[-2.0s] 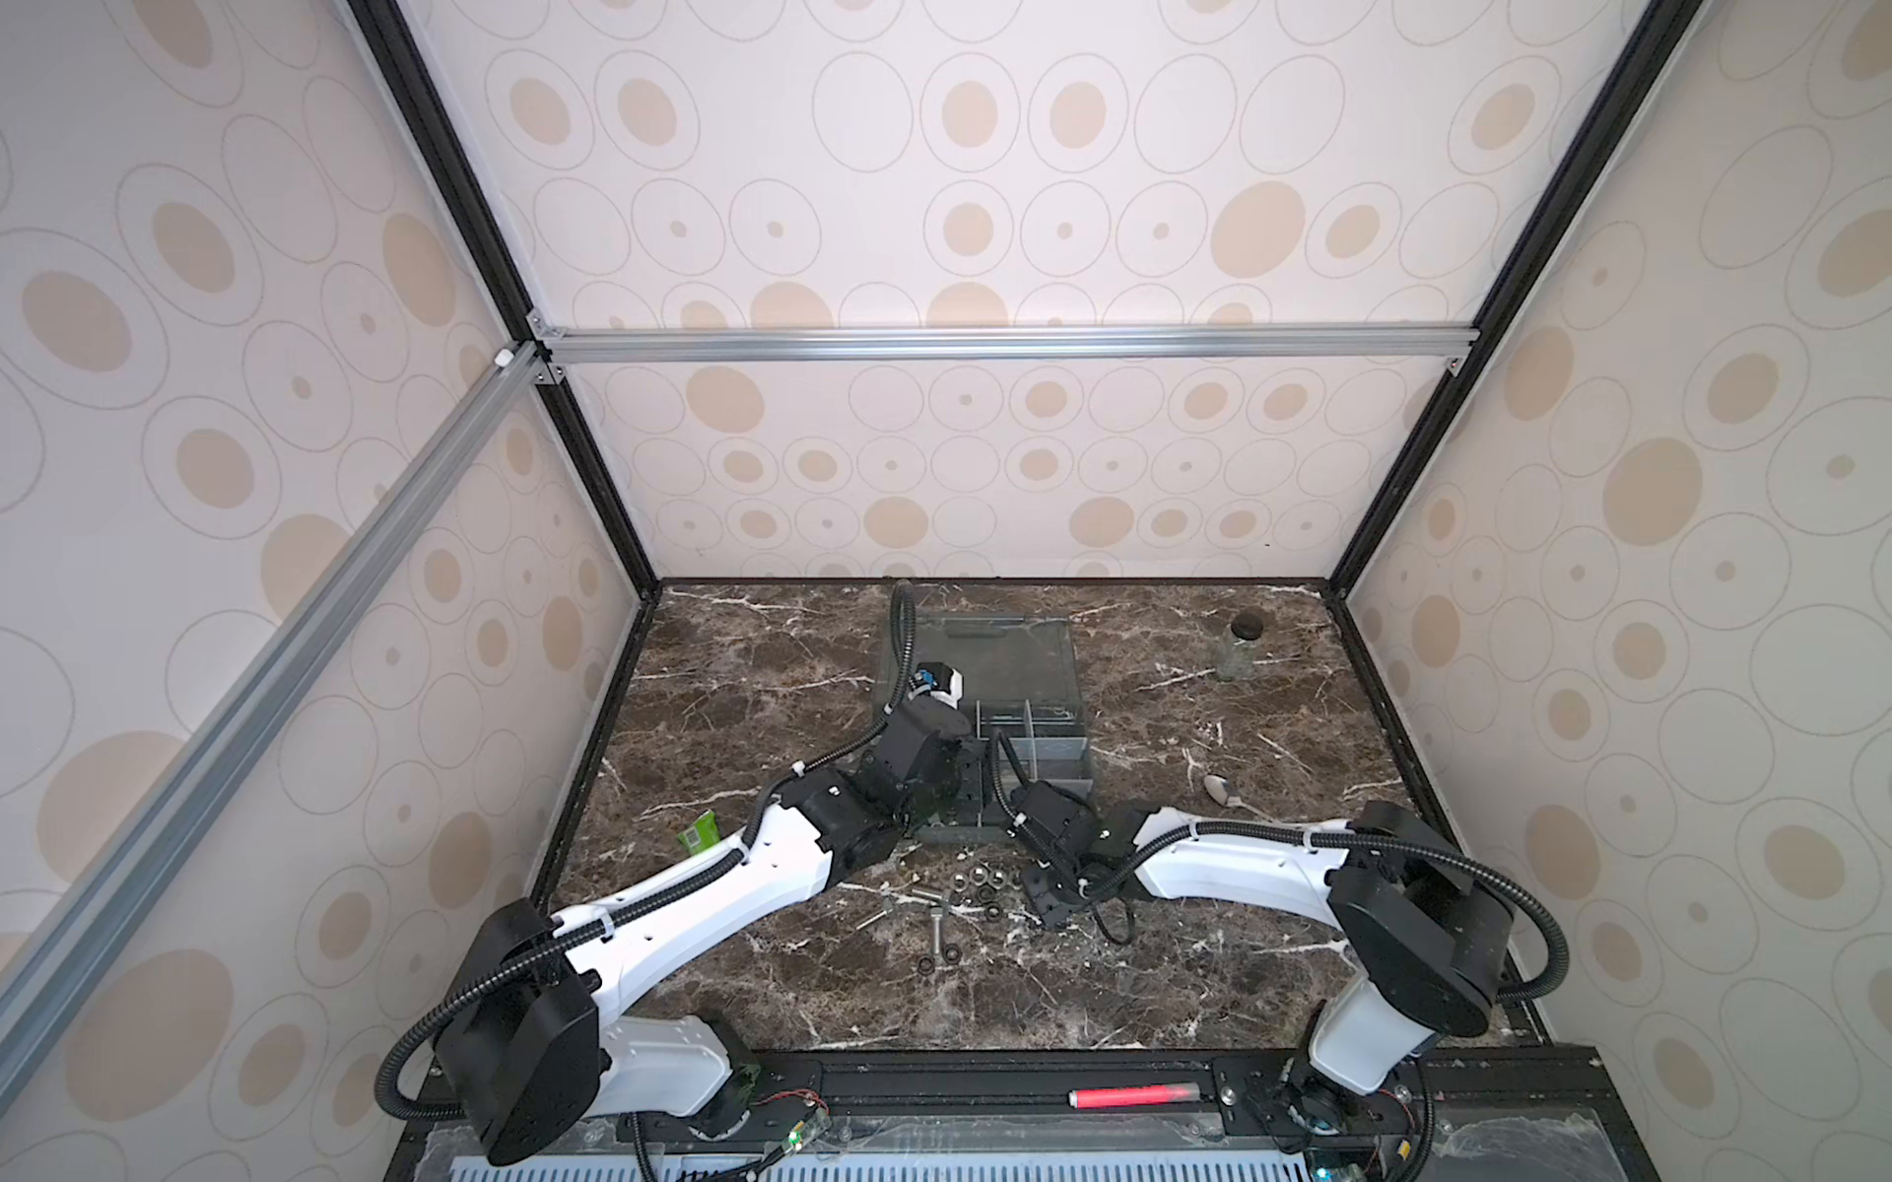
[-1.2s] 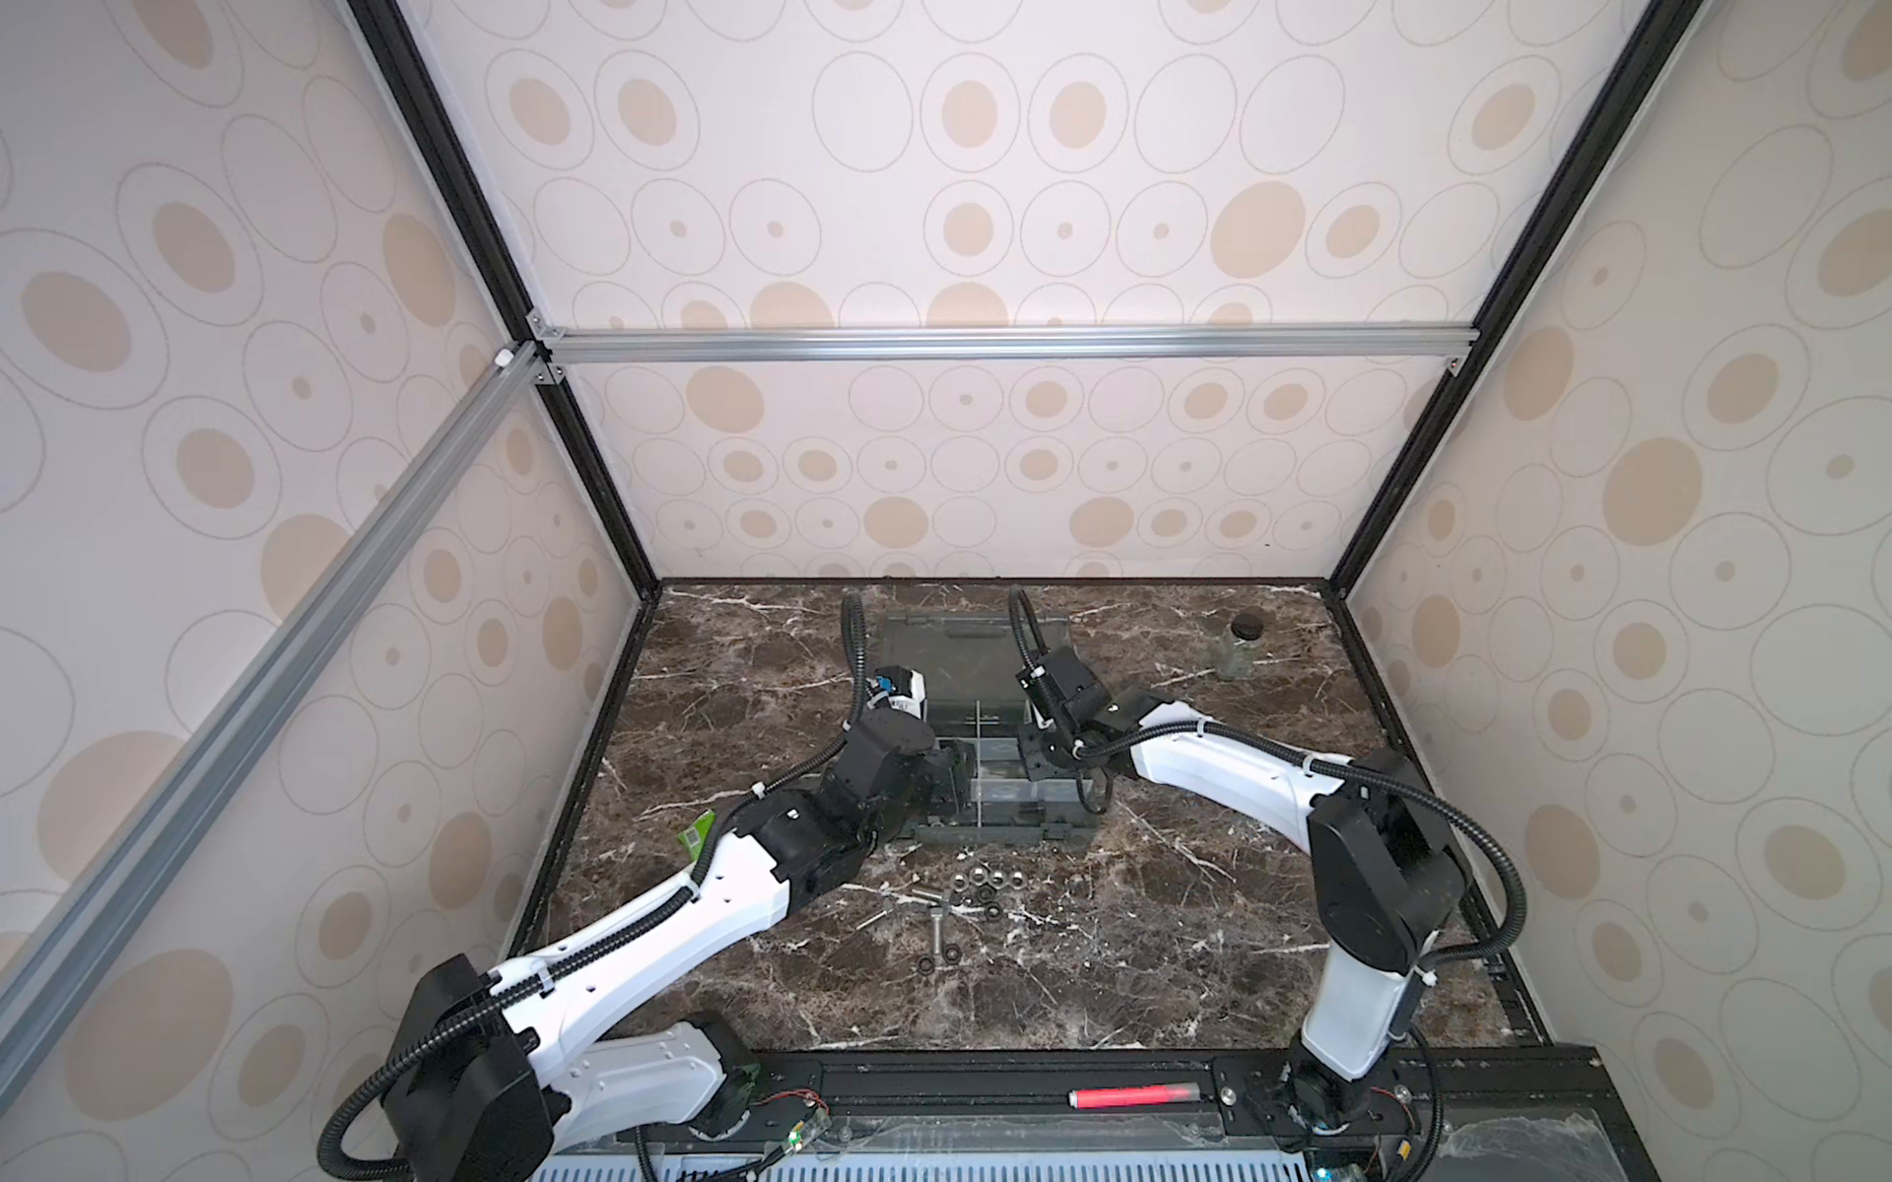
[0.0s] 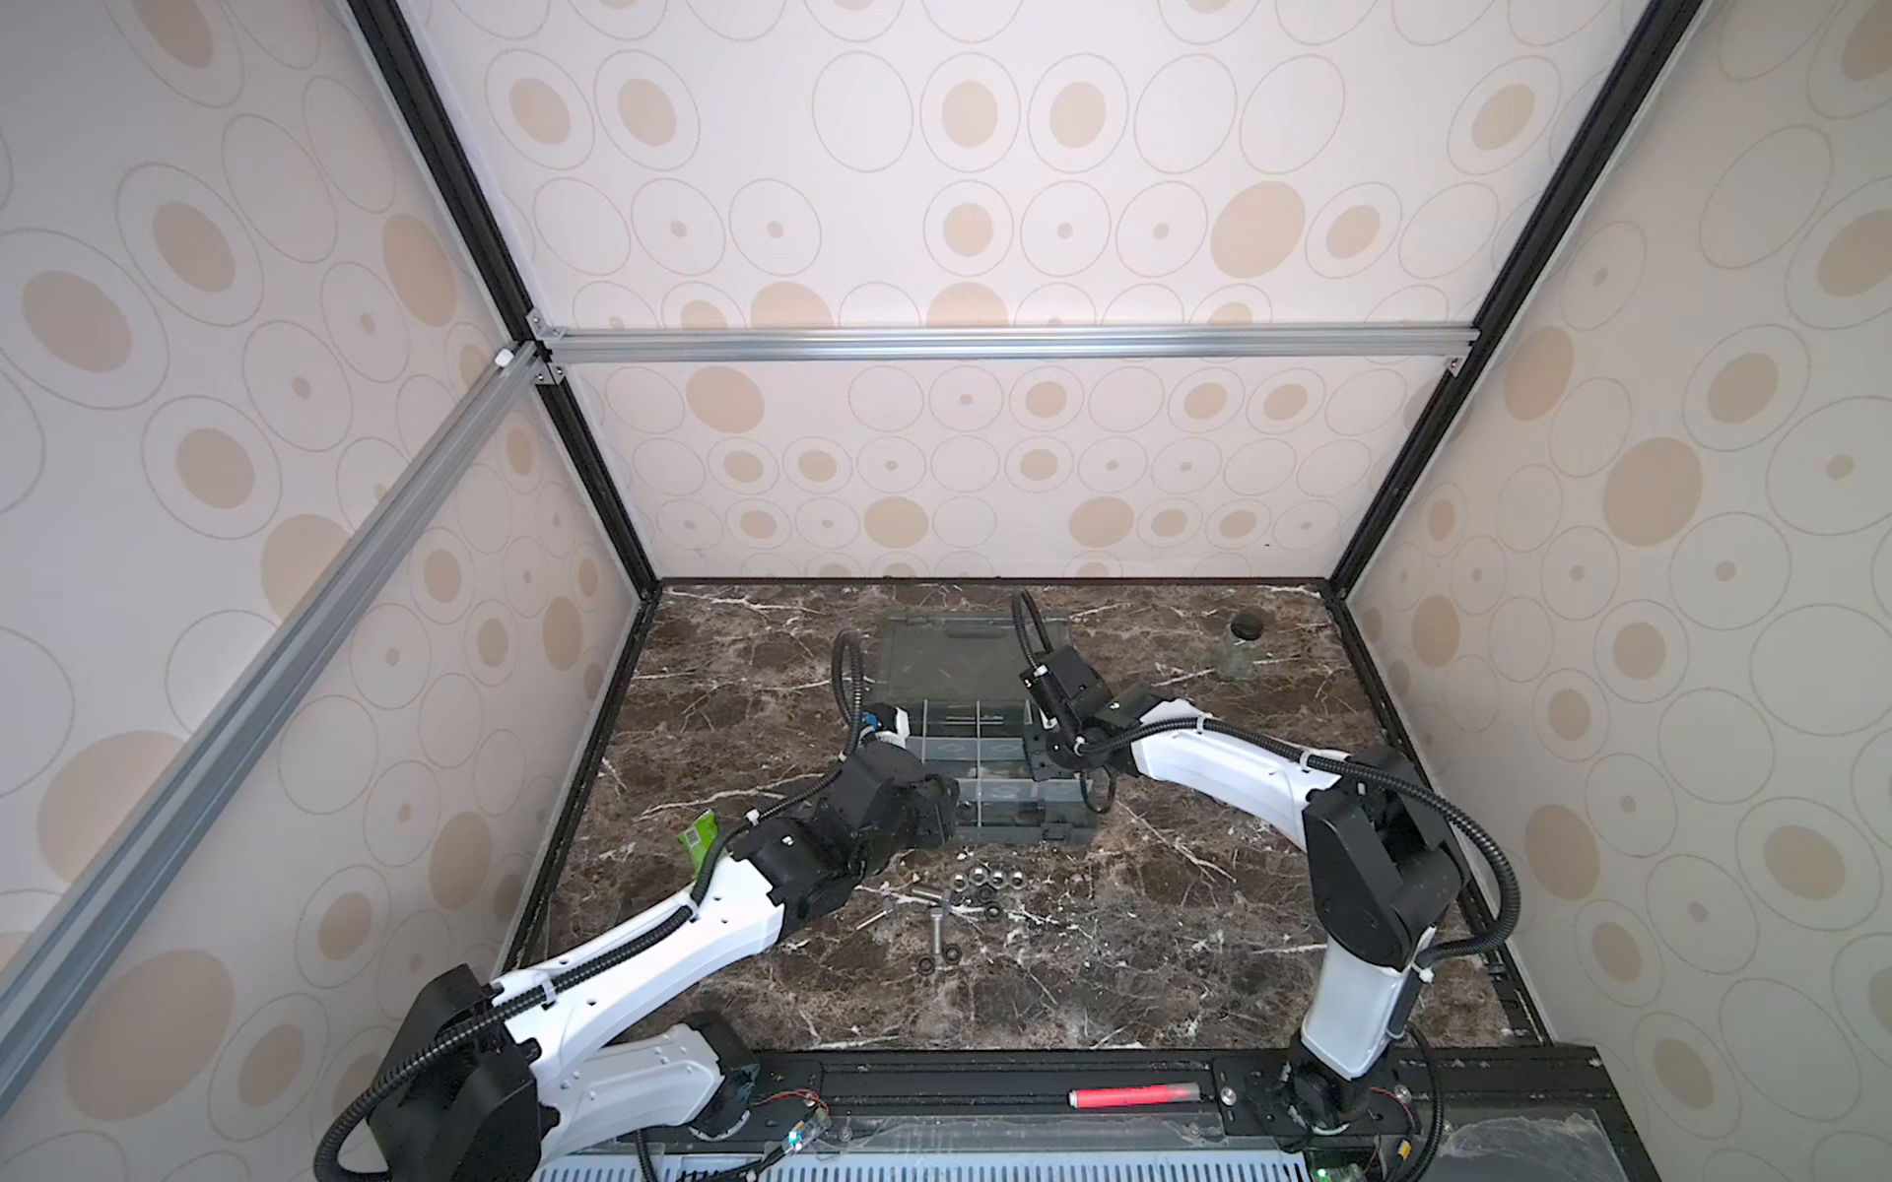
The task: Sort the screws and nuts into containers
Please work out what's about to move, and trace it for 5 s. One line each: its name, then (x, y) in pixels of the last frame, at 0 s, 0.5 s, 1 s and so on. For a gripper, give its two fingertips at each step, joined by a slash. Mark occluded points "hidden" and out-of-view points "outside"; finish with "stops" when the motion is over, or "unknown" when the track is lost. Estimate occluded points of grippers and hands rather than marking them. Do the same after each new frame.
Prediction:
left gripper: (952, 819)/(943, 839) (978, 832)/(967, 852) (1022, 848)/(1007, 869) (1056, 866)/(1038, 886) (1058, 891)/(1040, 908) stops
right gripper: (1038, 765)/(1053, 777) (1047, 765)/(1062, 777) (1067, 763)/(1082, 775) (1115, 754)/(1130, 766) (1117, 757)/(1132, 769) (1117, 759)/(1132, 771) stops

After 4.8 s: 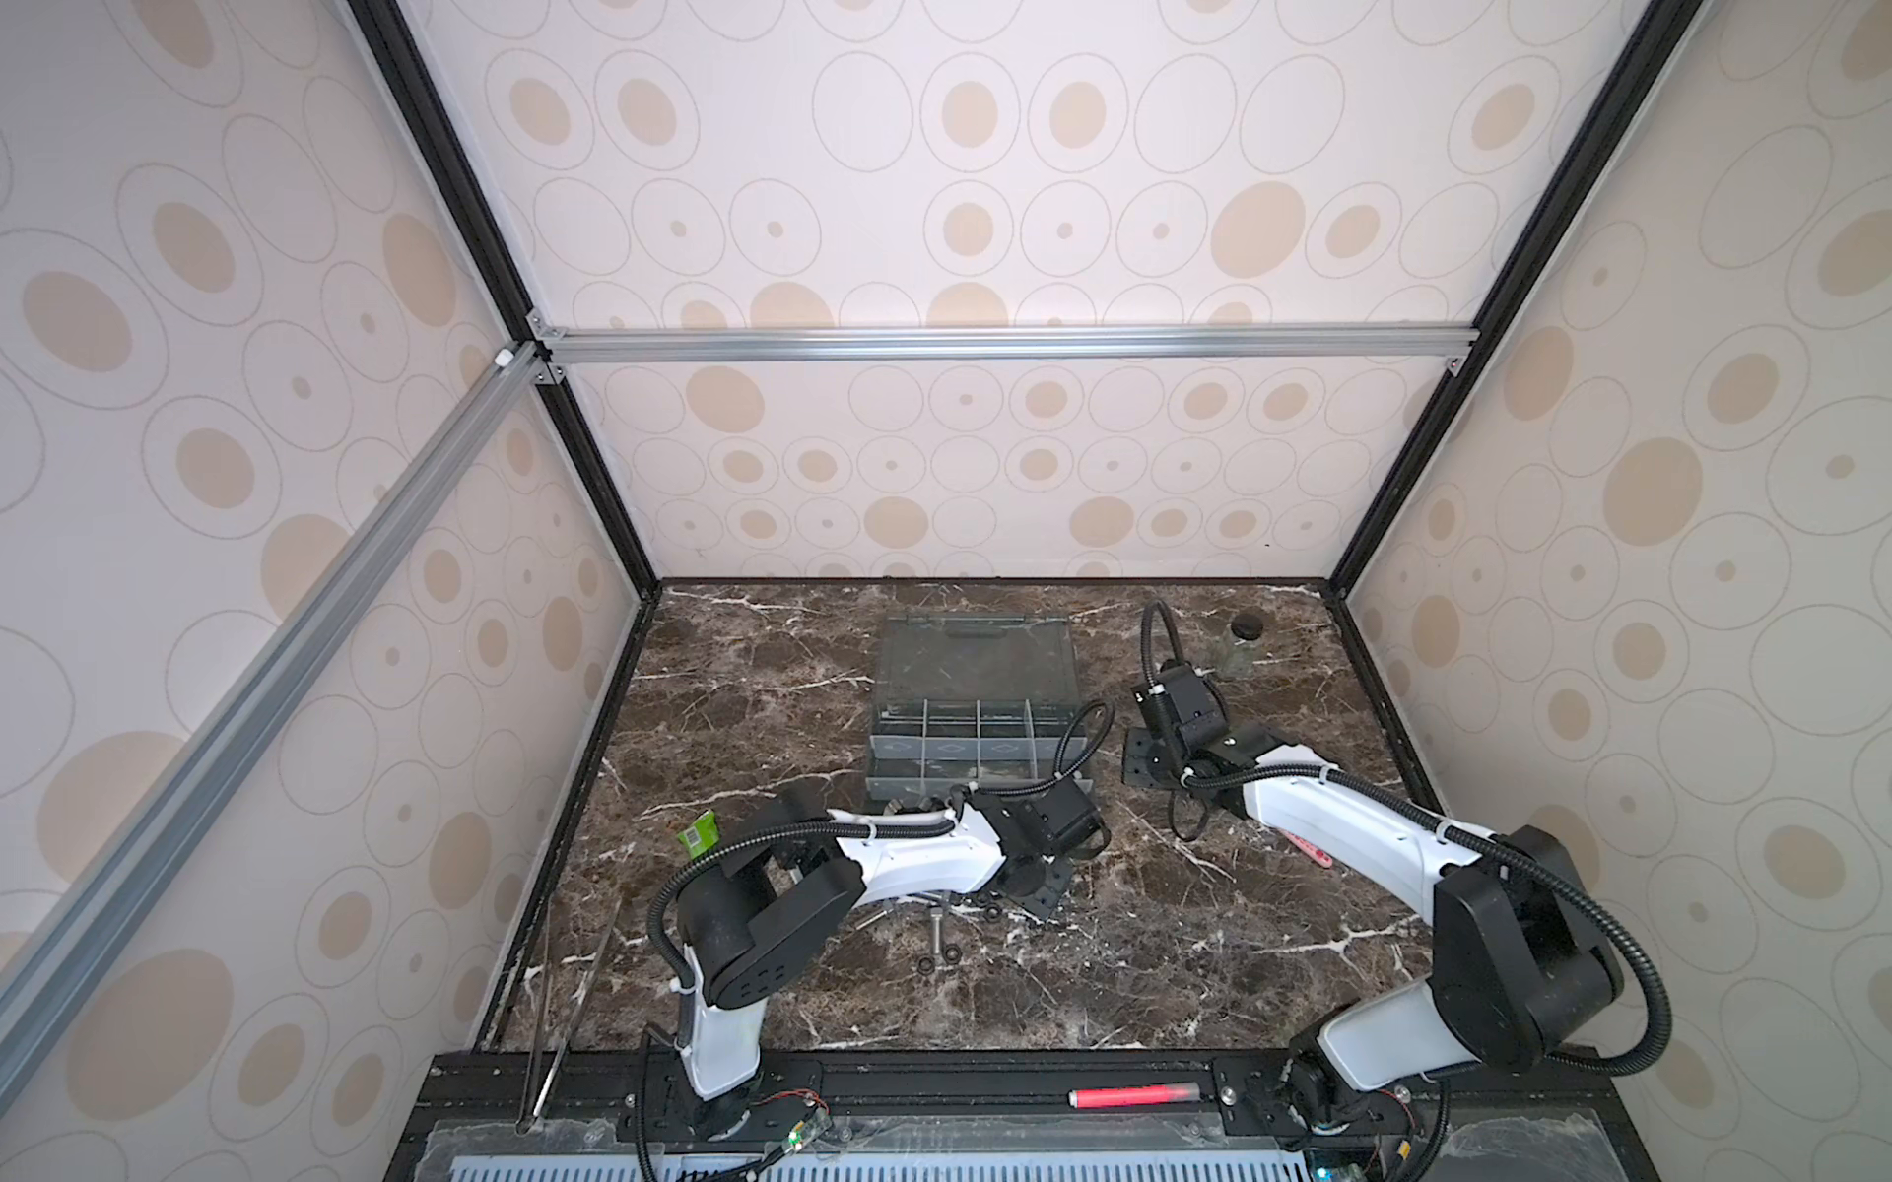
left gripper: (1058, 901)/(1049, 910) (1058, 898)/(1049, 907) (1076, 765)/(1067, 774) (1061, 759)/(1053, 768) (1055, 746)/(1041, 761) (1024, 755)/(1010, 770) (987, 760)/(976, 777) (960, 765)/(948, 780) (942, 776)/(930, 793) (924, 781)/(912, 800) (911, 780)/(899, 800)
right gripper: (1126, 768)/(1141, 780) (1135, 765)/(1150, 777) (1153, 759)/(1168, 771) (1153, 774)/(1168, 786) (1138, 791)/(1153, 803) (1096, 832)/(1112, 846) (1064, 879)/(1081, 894) (1033, 907)/(1051, 921) (1012, 903)/(1030, 918) (990, 899)/(1008, 914) (980, 897)/(995, 909)

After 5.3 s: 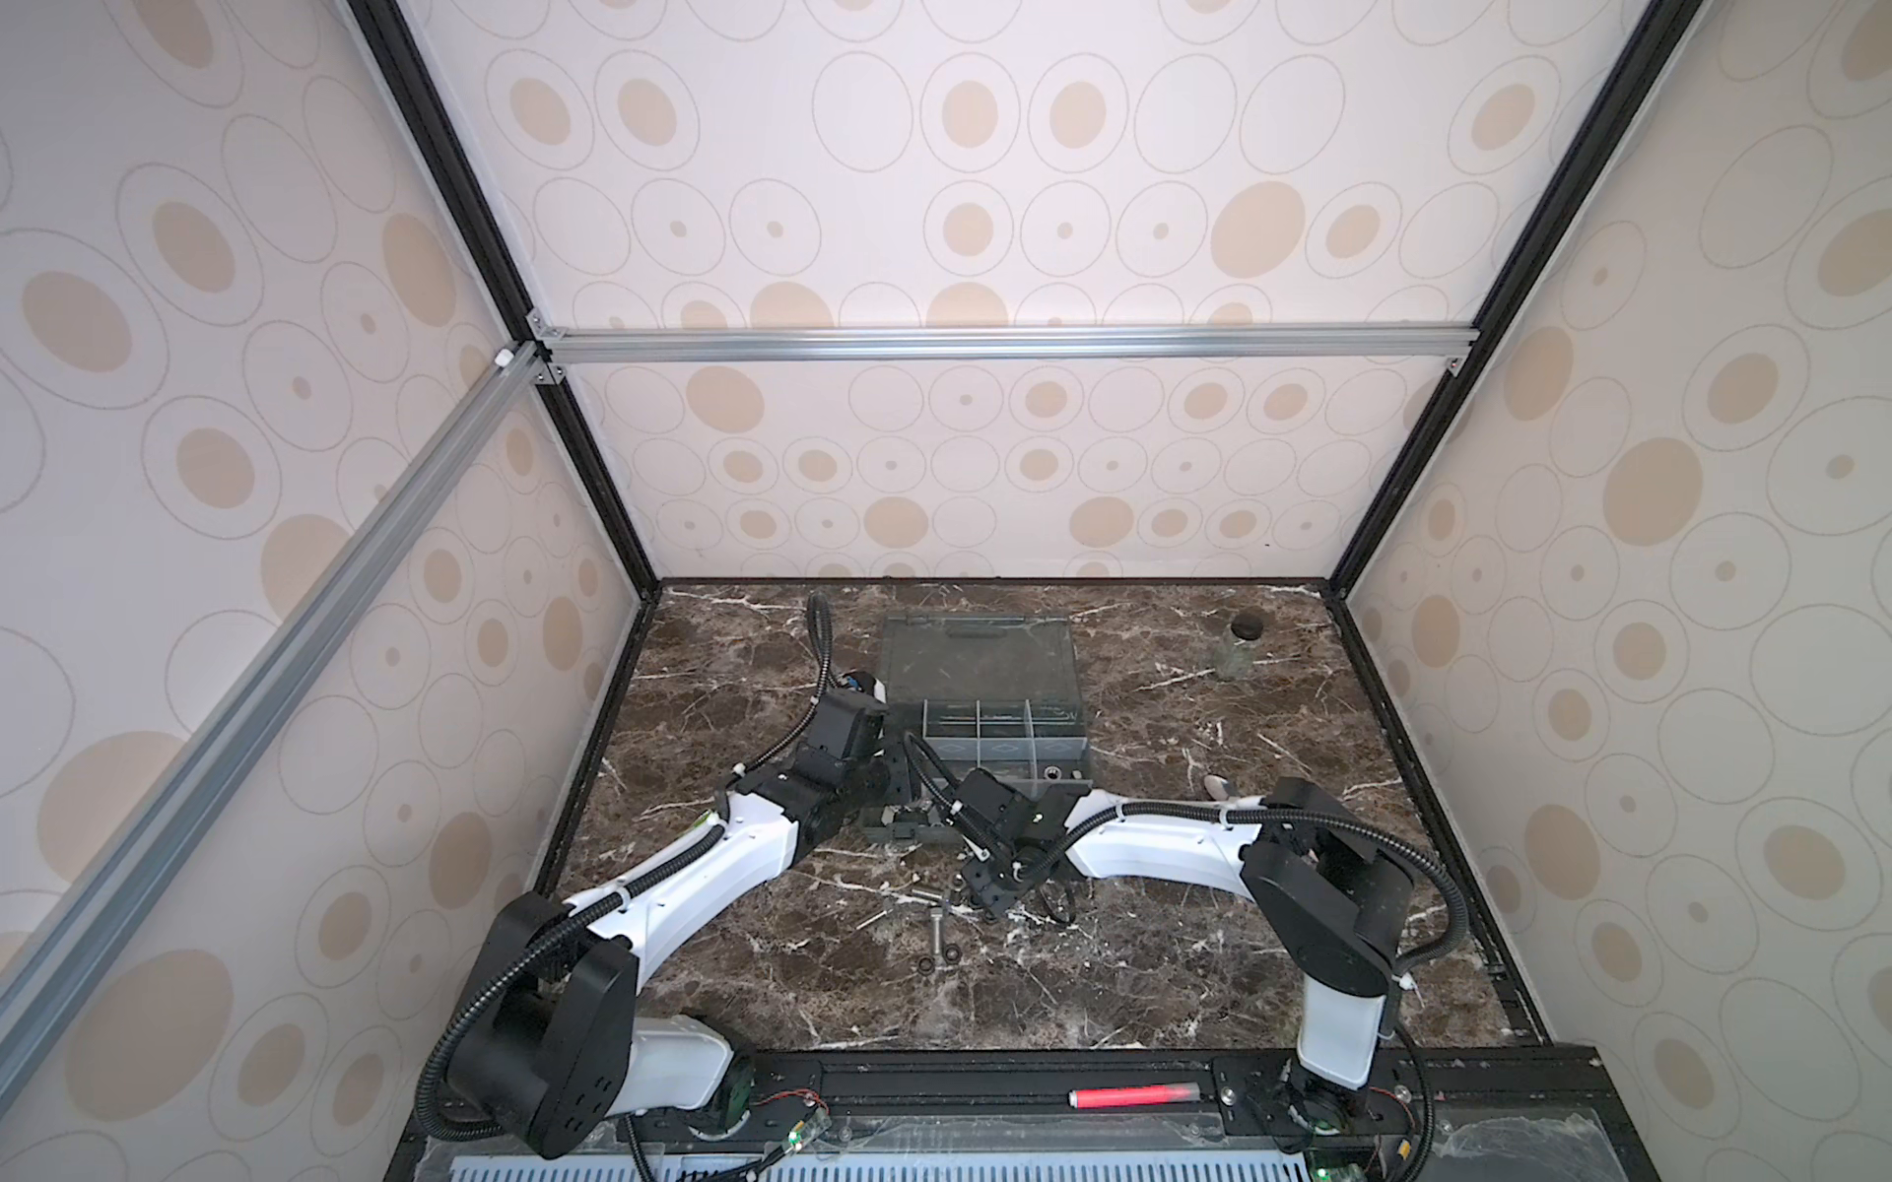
left gripper: (908, 783)/(896, 804) (910, 783)/(898, 804) (906, 795)/(894, 816) (901, 806)/(889, 827) (899, 810)/(887, 830) (902, 810)/(890, 830) (926, 823)/(914, 844) (970, 855)/(958, 875) (999, 873)/(984, 893) (996, 886)/(979, 903) (1001, 892)/(984, 910)
right gripper: (982, 898)/(993, 907) (998, 886)/(1007, 895) (1036, 821)/(1045, 830) (1060, 775)/(1069, 784) (1058, 776)/(1070, 786) (1067, 777)/(1081, 788) (1086, 783)/(1101, 795) (1101, 791)/(1116, 803) (1106, 801)/(1120, 813) stops

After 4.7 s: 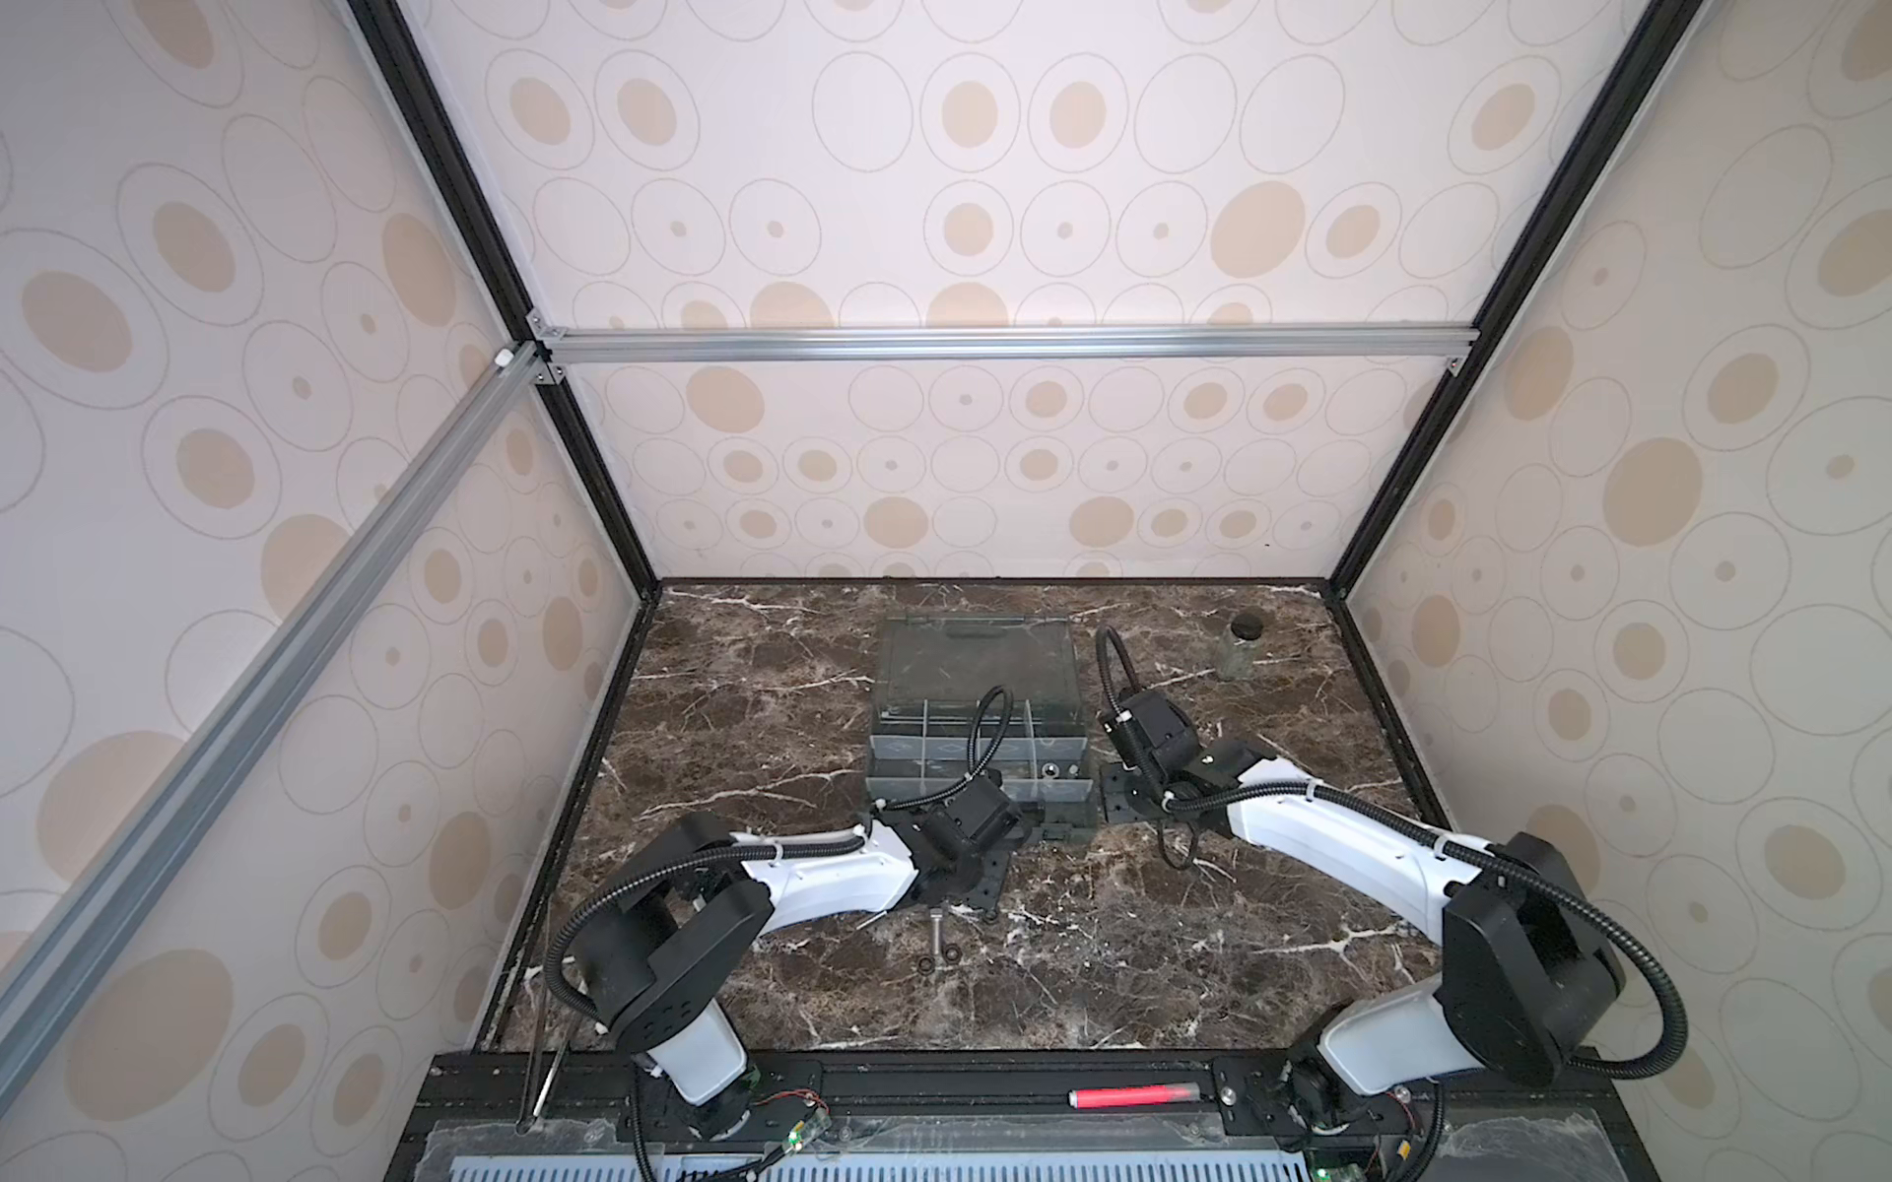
left gripper: (996, 889)/(979, 907) (1005, 894)/(987, 911) (1009, 897)/(994, 912) (1010, 900)/(999, 911) (1014, 901)/(1005, 909) (1021, 899)/(1012, 908) (1065, 823)/(1057, 832) (1076, 778)/(1067, 787) (1078, 768)/(1066, 780) (1073, 768)/(1058, 783) (1049, 768)/(1035, 783)
right gripper: (1109, 807)/(1123, 819) (1111, 809)/(1125, 821) (1115, 812)/(1130, 824) (1120, 816)/(1135, 828) (1126, 819)/(1140, 831) (1131, 821)/(1146, 833) (1163, 817)/(1178, 829) (1190, 839)/(1204, 851) stops

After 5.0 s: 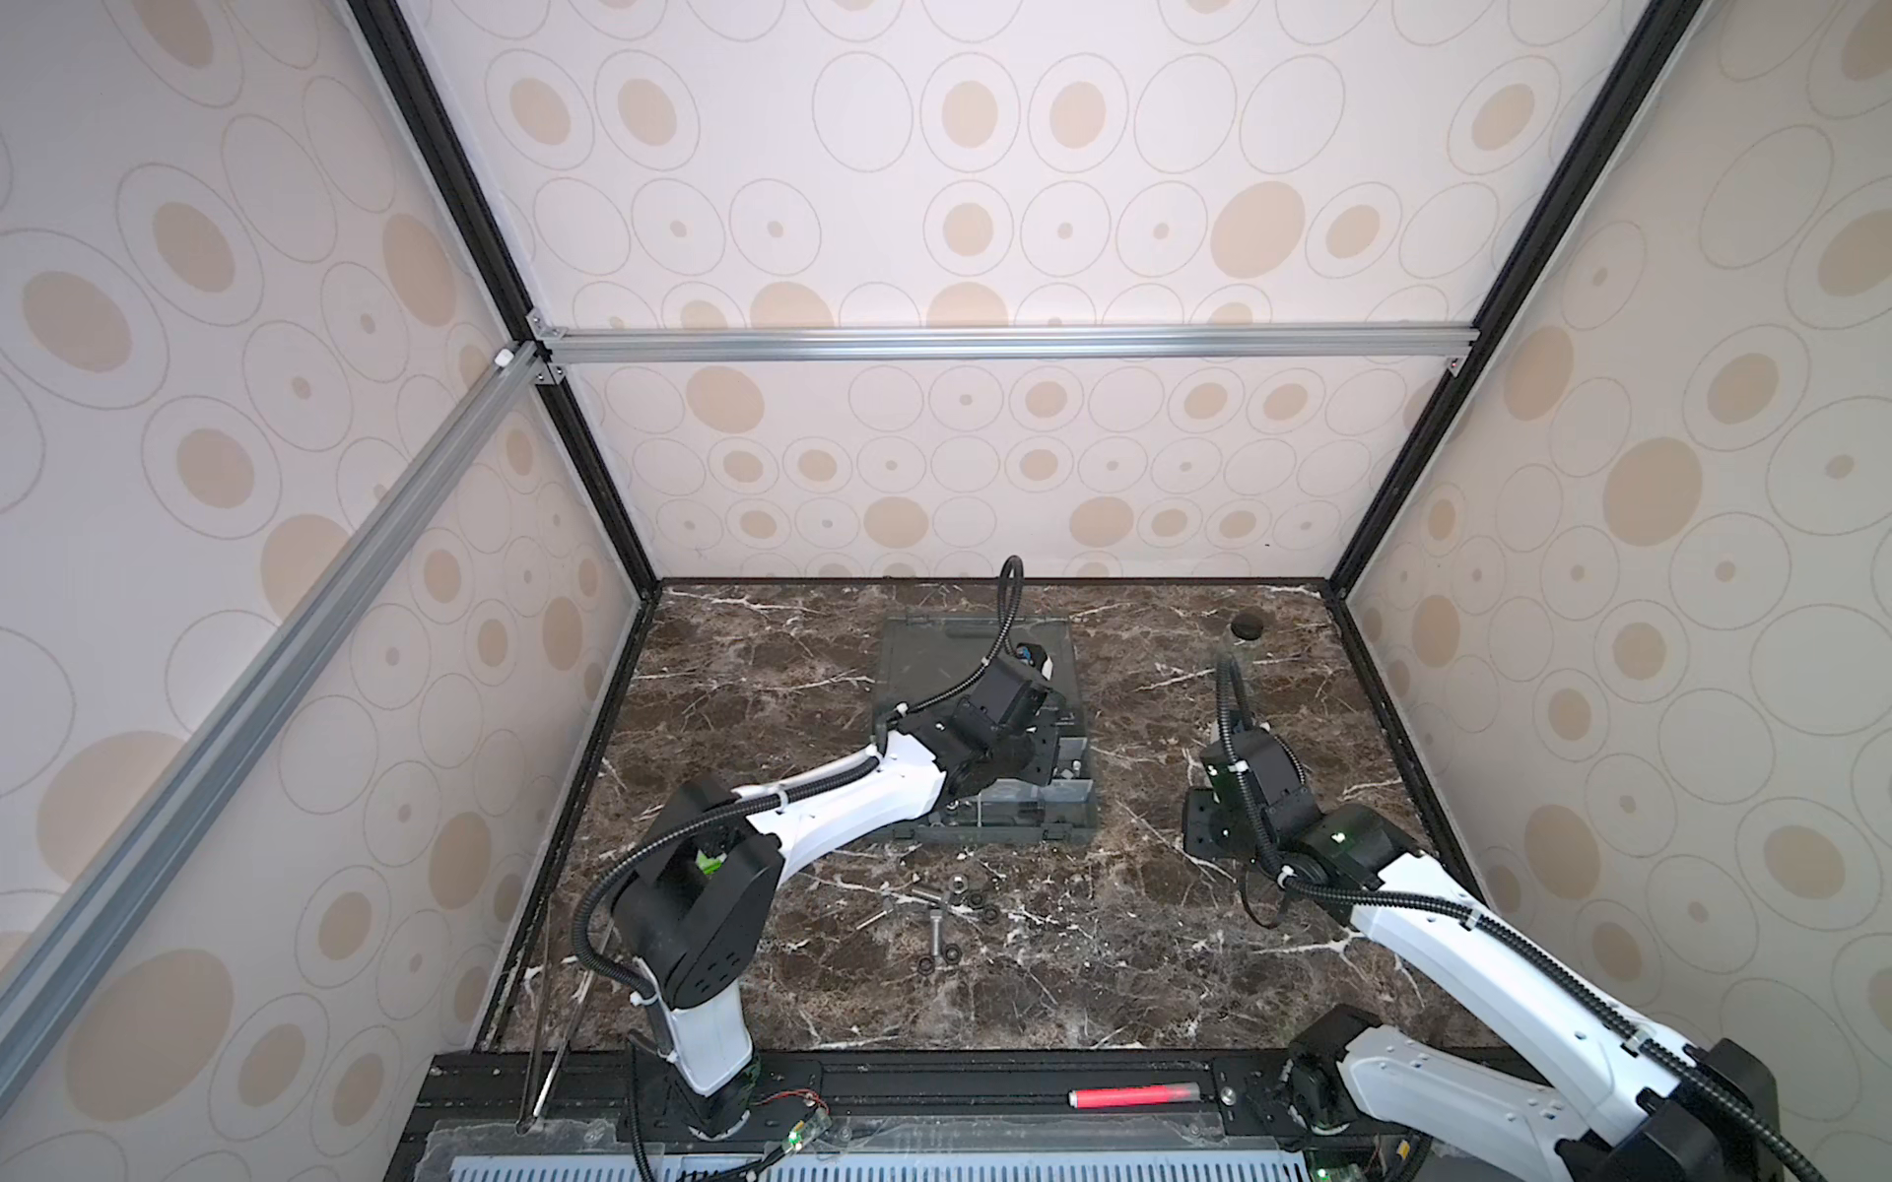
left gripper: (1049, 768)/(1035, 783) (963, 790)/(951, 808) (908, 807)/(899, 824) (884, 819)/(876, 837) (877, 827)/(868, 845) stops
right gripper: (1188, 845)/(1203, 857) (1119, 857)/(1137, 872) (1044, 876)/(1062, 891) (993, 883)/(1011, 898) (973, 889)/(990, 904) (961, 892)/(979, 907) (954, 895)/(972, 910) (946, 896)/(960, 907) (946, 896)/(954, 905) (959, 887)/(967, 896) (1017, 811)/(1026, 820)

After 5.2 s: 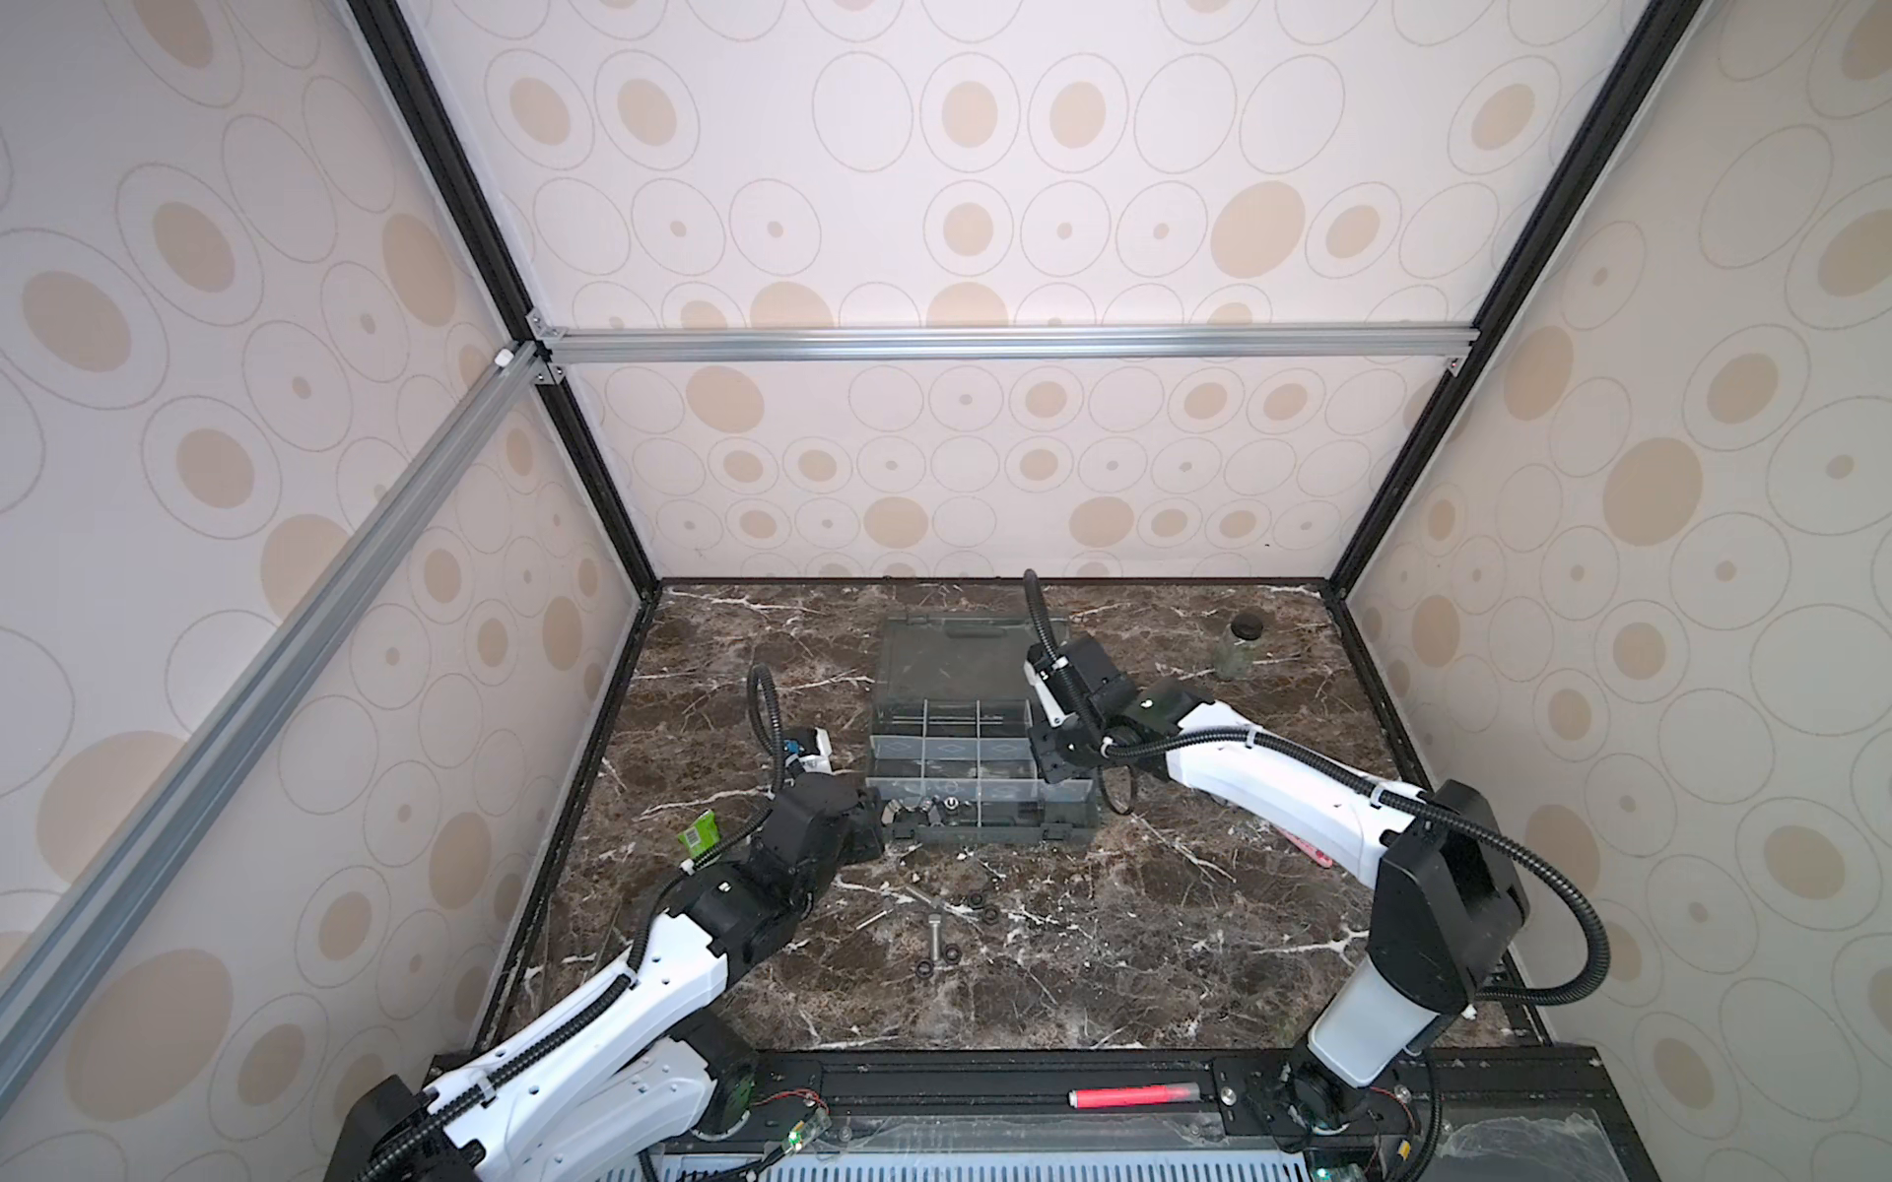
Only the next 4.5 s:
left gripper: (881, 839)/(872, 857) (886, 836)/(877, 854) (889, 834)/(880, 852) (894, 837)/(885, 854) (901, 840)/(892, 857) (932, 845)/(920, 865) (976, 884)/(961, 902) (1001, 900)/(983, 918) stops
right gripper: (1046, 771)/(1055, 780) (1058, 767)/(1067, 776) (1058, 763)/(1069, 773) (1062, 754)/(1077, 766) (1068, 757)/(1082, 768) (1073, 759)/(1088, 771) (1081, 765)/(1096, 777) (1093, 774)/(1108, 785) stops

